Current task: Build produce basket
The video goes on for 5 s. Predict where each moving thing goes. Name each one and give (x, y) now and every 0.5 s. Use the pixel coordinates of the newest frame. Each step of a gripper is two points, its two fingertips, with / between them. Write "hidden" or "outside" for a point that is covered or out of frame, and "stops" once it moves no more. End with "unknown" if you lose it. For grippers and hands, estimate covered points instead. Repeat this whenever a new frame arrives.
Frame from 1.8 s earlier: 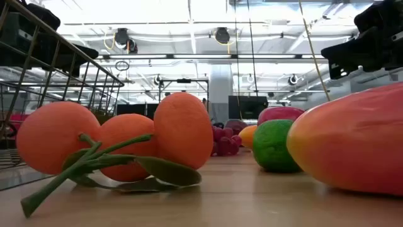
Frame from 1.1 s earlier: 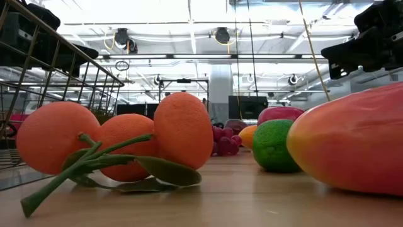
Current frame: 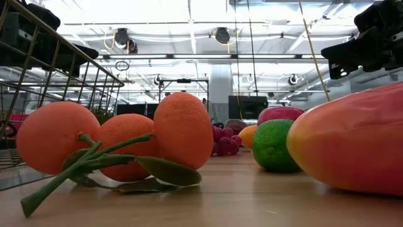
robot's left gripper: (97, 54)/(96, 53) (97, 54)/(96, 53) (98, 46)/(96, 45) (94, 9)/(93, 9) outside outside outside outside outside outside outside
robot's right gripper: (324, 60)/(324, 60) (324, 60)/(324, 60) (324, 60)/(324, 60) (324, 60)/(324, 60) (324, 60)/(324, 60) (324, 60)/(324, 60) (324, 59)/(324, 59) (317, 36)/(317, 36) outside outside outside

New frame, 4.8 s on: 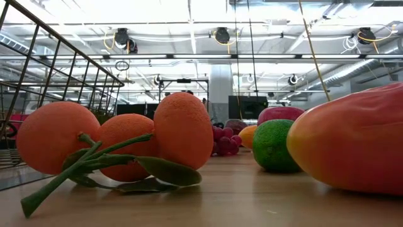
robot's left gripper: outside outside (163, 11)/(165, 7) (174, 54)/(173, 52) (177, 90)/(170, 89) (176, 111)/(167, 110) (165, 123)/(156, 122) (163, 135)/(152, 135) (158, 142)/(150, 143) (161, 138)/(154, 138) (168, 136)/(161, 137)

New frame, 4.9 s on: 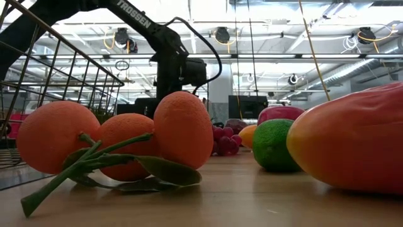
robot's left gripper: (168, 136)/(161, 137) (166, 135)/(161, 135) (162, 88)/(161, 87) (145, 34)/(152, 27) outside outside outside outside outside outside outside

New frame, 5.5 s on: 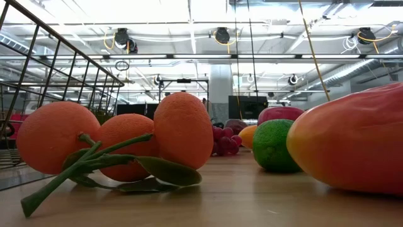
green cucumber: hidden (42, 18) (38, 59) (36, 80) (28, 108) (26, 126) (23, 141) stops
robot's left gripper: outside (61, 30)/(66, 21) (50, 71)/(54, 62) (47, 90)/(50, 82) (33, 112)/(37, 106) (31, 113)/(39, 104) (52, 84)/(59, 70) (80, 30)/(83, 14) outside outside outside

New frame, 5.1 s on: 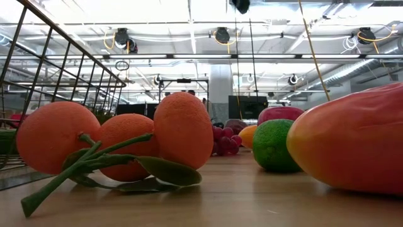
green pear: hidden hidden hidden hidden hidden hidden hidden (198, 82) (214, 51) (222, 36) (223, 31)
robot's left gripper: outside outside outside outside outside outside outside outside outside outside (206, 4)/outside
robot's right gripper: outside (208, 13)/(207, 20) (212, 60)/(212, 66) (204, 84)/(204, 89) (203, 96)/(203, 101) (203, 101)/(203, 103) (202, 95)/(202, 95) (208, 52)/(208, 52) (227, 25)/(227, 25) (232, 8)/(232, 8) (233, 4)/(233, 5)

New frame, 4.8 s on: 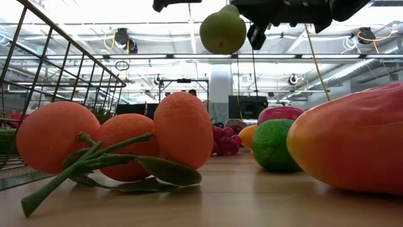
green pear: (223, 31) (224, 32) (225, 32) (227, 33) (227, 32) (208, 13) hidden hidden hidden hidden hidden
robot's left gripper: (203, 1)/outside (218, 15)/outside (227, 37)/(238, 12) (232, 32)/(239, 14) (232, 31)/(239, 12) (214, 15)/outside outside outside outside outside outside
robot's right gripper: (233, 4)/(233, 5) (232, 7)/(232, 7) (231, 9)/(231, 9) (230, 9)/(230, 10) outside/(231, 5) outside/(241, 1) (247, 5)/(245, 19) (245, 18)/(247, 32) (242, 8)/(244, 22) outside/(246, 13) (246, 4)/(248, 19)

